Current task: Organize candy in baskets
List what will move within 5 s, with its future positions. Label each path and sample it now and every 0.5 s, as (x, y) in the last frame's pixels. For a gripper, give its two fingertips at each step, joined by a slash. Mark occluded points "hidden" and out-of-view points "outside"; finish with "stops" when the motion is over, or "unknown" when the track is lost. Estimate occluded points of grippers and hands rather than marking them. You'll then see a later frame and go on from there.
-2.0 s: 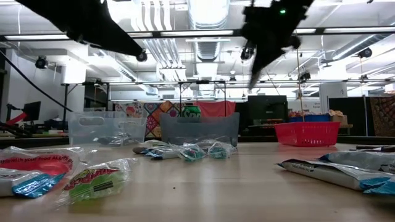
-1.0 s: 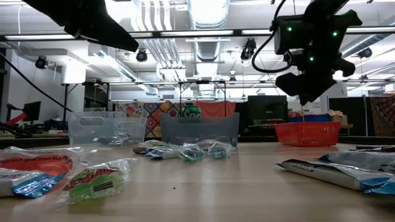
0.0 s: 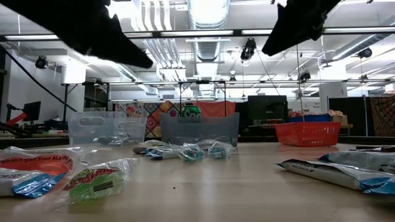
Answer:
white and blue snack bar: (168, 152) (168, 152) (168, 152) (168, 152) (168, 152) (168, 152) (172, 140) (183, 110) (205, 92) (240, 92) (275, 92)
teal candy in clear wrapper: (219, 150) (219, 150) (219, 150) (219, 150) (220, 151) (226, 151) (229, 151) stops
robot's left gripper: (148, 65)/(150, 66) (160, 104)/(166, 108) (168, 121)/(177, 125) (174, 134)/(183, 139) (169, 141)/(176, 149) (164, 155)/(168, 163) (163, 147)/(164, 149) (178, 99)/(178, 99) (186, 81)/(186, 81) (187, 80)/(187, 80) (164, 48)/(165, 47)
robot's right gripper: (265, 53)/(268, 55) (299, 70)/(296, 71) (302, 91)/(298, 91) (299, 87)/(296, 89) (299, 87)/(296, 89) (299, 87)/(296, 88) (296, 83)/(293, 85) (258, 64)/(258, 70) (215, 89)/(215, 81) (202, 86)/(202, 85) (235, 83)/(235, 82)

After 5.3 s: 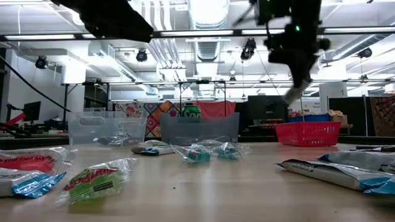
white and blue snack bar: (296, 92) (297, 110) (294, 113) hidden hidden hidden hidden hidden hidden hidden hidden
teal candy in clear wrapper: (194, 154) (194, 154) (194, 154) (193, 148) (190, 134) (187, 120) (185, 102) (181, 87) (180, 98) hidden hidden
robot's left gripper: (149, 38)/(150, 32) (148, 44)/(152, 35) (157, 79)/(166, 70) (167, 103)/(179, 98) (184, 148)/(200, 154) (184, 150)/(188, 153) (172, 72)/(172, 72) (175, 90)/(175, 90) (172, 96)/(174, 98) (175, 85)/(178, 88) (170, 40)/(171, 40)
robot's right gripper: (299, 86)/(300, 86) (298, 109)/(300, 108) (297, 109)/(298, 108) (295, 109)/(301, 106) (292, 108)/(298, 105) (291, 108)/(297, 105) (289, 108)/(295, 106) (282, 107)/(289, 105) (277, 106)/(284, 104) (277, 107)/(283, 106) (299, 107)/(302, 109)

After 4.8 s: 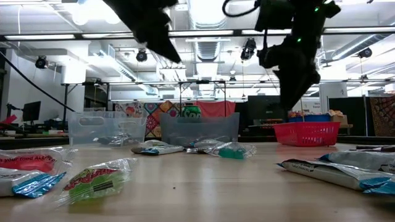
dark brown chocolate bar: (376, 148) (376, 148) (376, 148) (373, 147) (367, 147) (347, 147) (322, 147) (297, 147) (287, 148) (277, 148) (274, 149)
robot's left gripper: (176, 59)/(177, 60) (161, 17)/(159, 16) (152, 17)/(149, 16) (153, 18)/(150, 17) (153, 17)/(150, 17) (155, 33)/(153, 32) (154, 40)/(152, 38) (159, 36)/(158, 34) (187, 43)/(188, 41) (227, 91)/(227, 91) (225, 86)/(225, 86)
robot's right gripper: (285, 109)/(289, 110) (342, 112)/(342, 112) (383, 136)/(383, 131) (373, 156)/(374, 152) (359, 154)/(359, 154) (306, 125)/(306, 125) (343, 136)/(343, 136) (291, 147)/(291, 147) (267, 121)/(267, 121) (287, 134)/(287, 134) (260, 151)/(260, 151)

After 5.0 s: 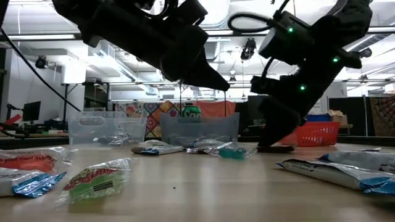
teal candy in clear wrapper: (231, 151) (231, 151) (231, 151) (231, 151) (230, 152) (230, 152) (224, 152) (221, 152) stops
dark brown chocolate bar: (274, 149) (272, 149) (272, 149) (272, 149) (272, 149) (270, 149) (266, 143) (258, 131) (247, 109) (246, 119) (247, 138)
robot's left gripper: (225, 86)/(225, 86) (228, 97)/(228, 97) (258, 119)/(258, 119) (261, 145)/(261, 145) (255, 153)/(255, 153) (252, 157)/(252, 157) (252, 152)/(252, 152) (239, 104)/(239, 104) (219, 83)/(221, 81) (234, 95)/(241, 90) (236, 106)/(245, 104)
robot's right gripper: (260, 151)/(260, 151) (252, 133)/(252, 133) (303, 123)/(303, 123) (287, 131)/(289, 131) (279, 141)/(285, 144) (274, 153)/(279, 156) (272, 146)/(272, 146) (268, 128)/(268, 128) (256, 95)/(256, 95) (251, 87)/(251, 87) (251, 83)/(251, 83)

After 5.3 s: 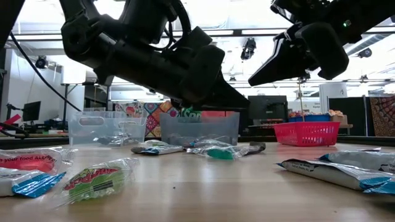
teal candy in clear wrapper: (221, 152) (221, 152) (218, 152) (218, 152) (220, 140) (224, 146) (225, 152) (223, 153) stops
dark brown chocolate bar: (248, 149) (248, 149) (248, 149) (247, 149) (245, 141) (247, 134) (250, 135) (252, 144) (253, 149) stops
robot's left gripper: (236, 106)/(245, 104) (237, 130)/(242, 131) (236, 150)/(236, 150) (235, 152)/(235, 152) (237, 144)/(237, 144) (237, 113)/(238, 113) (236, 118)/(244, 115) (240, 117)/(242, 116) (230, 146)/(231, 146) (232, 157)/(232, 157) (231, 159)/(231, 159)
robot's right gripper: (251, 83)/(251, 83) (268, 120)/(268, 120) (256, 128)/(260, 131) (243, 146)/(251, 151) (246, 147)/(246, 147) (245, 119)/(245, 119) (244, 101)/(244, 101) (237, 91)/(237, 91) (260, 135)/(260, 135) (257, 140)/(262, 142) (252, 142)/(260, 146)

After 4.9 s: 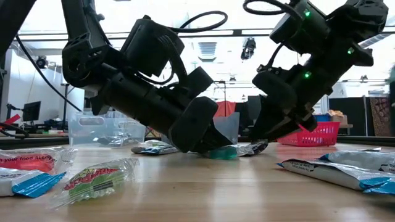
dark brown chocolate bar: (251, 149) (246, 149) (248, 144) (249, 131) (244, 121) (234, 115) (215, 66) (122, 101) (112, 137) stops
robot's left gripper: (231, 159)/(231, 159) (231, 159)/(231, 159) (232, 149)/(232, 149) (235, 129)/(238, 129) (239, 128)/(244, 125) (238, 124)/(239, 124) (213, 78)/(213, 78) (114, 108)/(114, 108) (108, 114)/(112, 116) (145, 92)/(147, 92) (155, 78)/(155, 78)
robot's right gripper: (252, 141)/(260, 144) (243, 154)/(247, 156) (243, 139)/(243, 139) (241, 117)/(241, 117) (236, 106)/(236, 106) (232, 97)/(233, 98) (246, 42)/(248, 54) (250, 35)/(251, 48) (256, 49)/(260, 65) (304, 101)/(315, 115) (355, 121)/(369, 132)

